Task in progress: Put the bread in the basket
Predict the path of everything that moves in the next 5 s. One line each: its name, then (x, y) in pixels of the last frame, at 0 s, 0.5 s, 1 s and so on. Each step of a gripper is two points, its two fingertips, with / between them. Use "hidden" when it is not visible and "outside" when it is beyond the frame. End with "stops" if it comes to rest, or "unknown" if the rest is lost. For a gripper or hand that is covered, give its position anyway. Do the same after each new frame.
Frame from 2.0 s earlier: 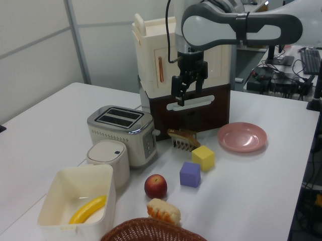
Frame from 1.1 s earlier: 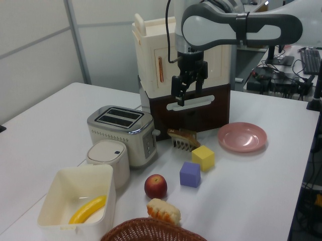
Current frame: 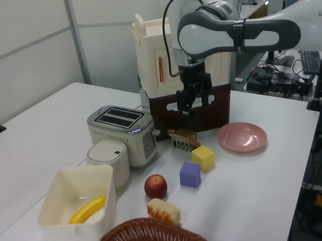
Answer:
gripper: (205, 106)/(190, 119) (184, 132)/(173, 150) (176, 177)/(173, 203) (189, 213)/outside (191, 177)/(184, 201) (185, 171)/(164, 187) (177, 182)/(154, 194) (175, 188)/(153, 201) (175, 190)/(154, 204) (176, 193)/(156, 209) (169, 199)/(162, 205)

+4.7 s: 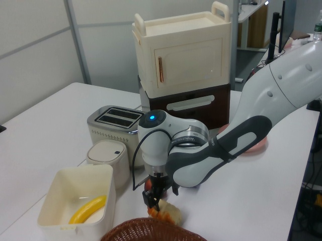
golden bread roll: (165, 212) (167, 210) (168, 211) (162, 201) (156, 191) (151, 216) (150, 232) hidden (140, 240) (127, 239) (125, 239)
gripper: (175, 194)/(157, 208) (167, 201)/(165, 203) (167, 201)/(165, 202) (165, 199)/(164, 200) (156, 180)/(154, 181) (148, 204)/(146, 206) (150, 207)/(142, 217) (157, 183)/(137, 204) (183, 117)/(160, 131) (207, 90)/(186, 103) (211, 86)/(191, 98)

